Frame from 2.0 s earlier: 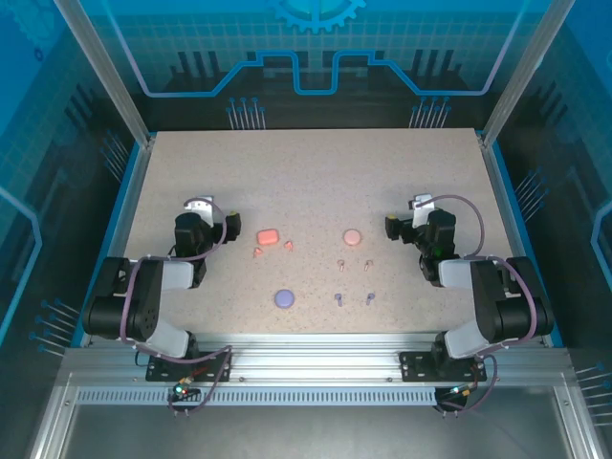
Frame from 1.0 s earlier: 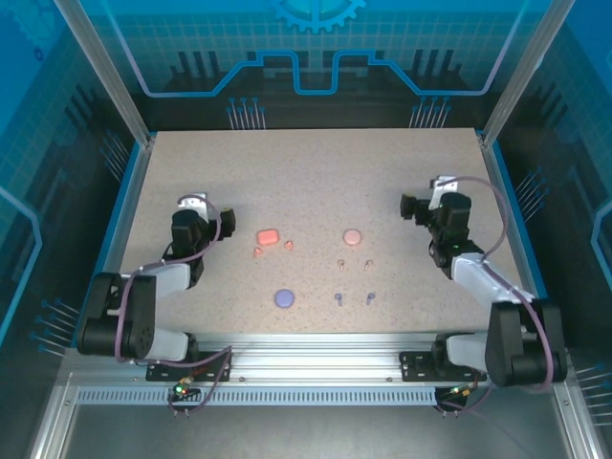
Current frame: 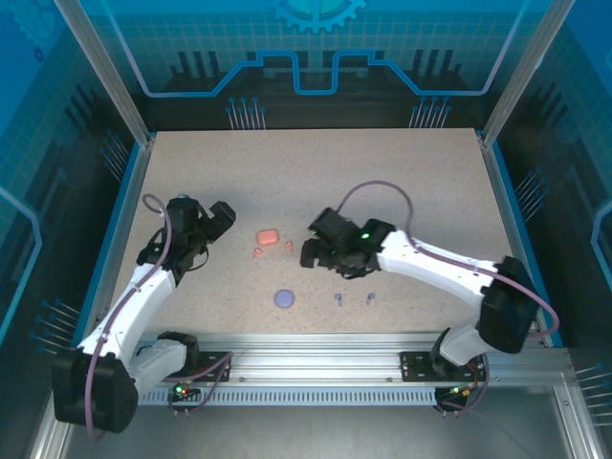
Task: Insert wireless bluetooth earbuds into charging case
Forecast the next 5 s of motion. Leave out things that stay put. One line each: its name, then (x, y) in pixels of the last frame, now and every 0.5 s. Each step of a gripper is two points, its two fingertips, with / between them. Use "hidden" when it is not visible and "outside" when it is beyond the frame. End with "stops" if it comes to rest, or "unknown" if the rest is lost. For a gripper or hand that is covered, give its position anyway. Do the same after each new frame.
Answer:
purple round charging case: (284, 298) (284, 298) (284, 298) (284, 298) (284, 298) (284, 298) (294, 285) (317, 254) (321, 237) (315, 231) (315, 230)
robot's left gripper: (201, 232)/(226, 211) (196, 215)/(220, 192) (192, 214)/(216, 190) (192, 211)/(215, 188) (193, 209)/(216, 186) (194, 210)/(217, 186) (208, 229)/(227, 205) (238, 245)/(256, 226) (274, 248)/(291, 240) (297, 236)/(311, 232) (306, 233)/(316, 230)
robot's right gripper: (312, 252)/(347, 261) (282, 281)/(312, 299) (273, 285)/(298, 303) (273, 287)/(295, 302) (274, 287)/(295, 302) (277, 289)/(292, 300) (288, 281)/(302, 291) (320, 239)/(332, 250) (316, 221)/(328, 233) (311, 221)/(323, 234) (310, 220)/(321, 233)

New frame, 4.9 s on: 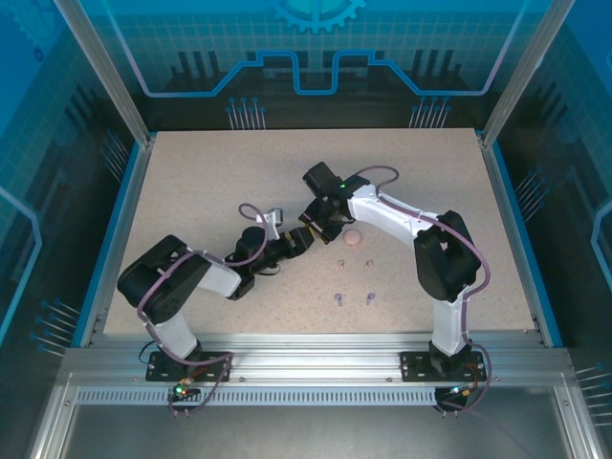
purple round charging case: (315, 230) (315, 229) (316, 229) (317, 227) (318, 221) (319, 222) (317, 219) (315, 215) stops
robot's left gripper: (304, 233)/(315, 230) (310, 228)/(317, 226) (311, 226)/(315, 225) (313, 227)/(316, 226) (313, 217)/(316, 217) (316, 219)/(318, 220) (314, 217)/(316, 217) (312, 212)/(315, 213) stops
robot's right gripper: (310, 220)/(321, 233) (310, 219)/(321, 232) (310, 217)/(321, 229) (317, 196)/(336, 220) (349, 191)/(372, 208) (326, 201)/(345, 204) (325, 214)/(341, 218) (334, 219)/(349, 224) (332, 212)/(342, 215) (324, 213)/(332, 216) (321, 210)/(325, 212)

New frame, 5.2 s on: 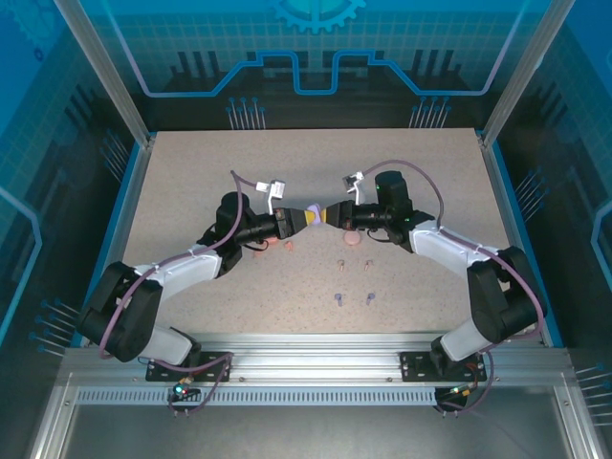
purple round charging case: (314, 214) (313, 213) (313, 212) (316, 204) (320, 202) (318, 210) stops
robot's left gripper: (312, 213)/(314, 213) (311, 211)/(314, 211) (311, 210)/(314, 210) (301, 213)/(315, 214) (297, 190)/(310, 196) (303, 208)/(312, 211) (310, 215)/(317, 218) stops
robot's right gripper: (322, 212)/(323, 212) (322, 210)/(323, 210) (322, 211)/(322, 211) (327, 203)/(327, 203) (332, 197)/(332, 197) (327, 206)/(327, 206) (325, 203)/(325, 203) stops

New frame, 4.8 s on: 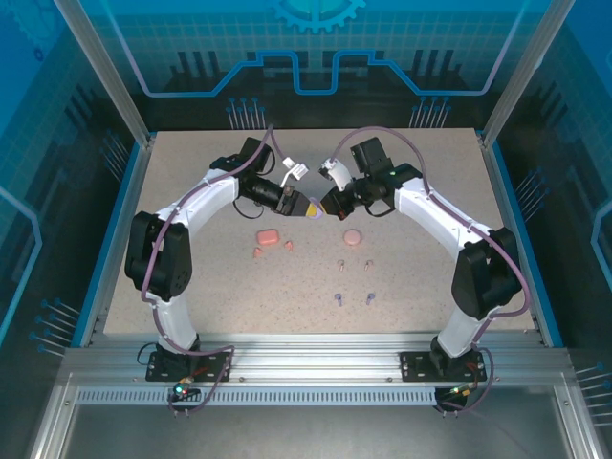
purple round charging case: (314, 208) (310, 207) (289, 196) (274, 176) (269, 173) (269, 173) (269, 173) (272, 174) (275, 176) (285, 179) (305, 182)
robot's left gripper: (313, 213)/(316, 214) (312, 216)/(314, 217) (288, 201)/(292, 204) (274, 175)/(280, 178) (269, 175)/(274, 178) (269, 175)/(274, 178) (269, 176)/(275, 179) (272, 177)/(278, 180) (273, 178)/(279, 181) (284, 181)/(290, 185) (305, 181)/(310, 186)
robot's right gripper: (324, 202)/(324, 202) (326, 194)/(336, 189) (346, 230)/(365, 229) (335, 279)/(354, 277) (333, 296)/(346, 294) (332, 292)/(343, 291) (333, 293)/(343, 291) (335, 294)/(344, 292) (337, 293)/(341, 293) (339, 258)/(342, 257) (356, 164)/(359, 164)

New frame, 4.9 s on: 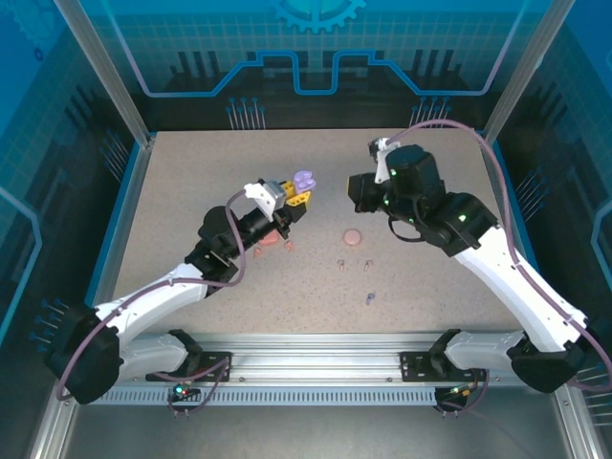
purple round charging case: (304, 183) (309, 179) (314, 175) (317, 174) stops
robot's left gripper: (303, 184)/(308, 189) (317, 173)/(322, 179) (318, 174)/(324, 179) stops
robot's right gripper: (356, 176)/(359, 176) (333, 150)/(336, 149) (322, 162)/(324, 161) (326, 163)/(328, 162) (323, 166)/(325, 165) (330, 165)/(331, 165) stops

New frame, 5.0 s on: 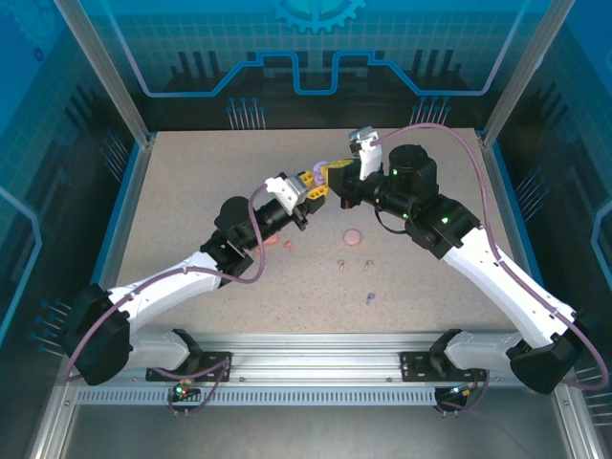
robot's right gripper: (331, 162)/(332, 162) (334, 159)/(335, 158) (329, 161)/(330, 161) (330, 162)/(331, 161) (331, 165)/(333, 165) (326, 167)/(327, 167) (330, 166)/(331, 165) (331, 167)/(332, 166) (331, 170)/(332, 169) (328, 171)/(347, 163) (392, 188)/(415, 197)

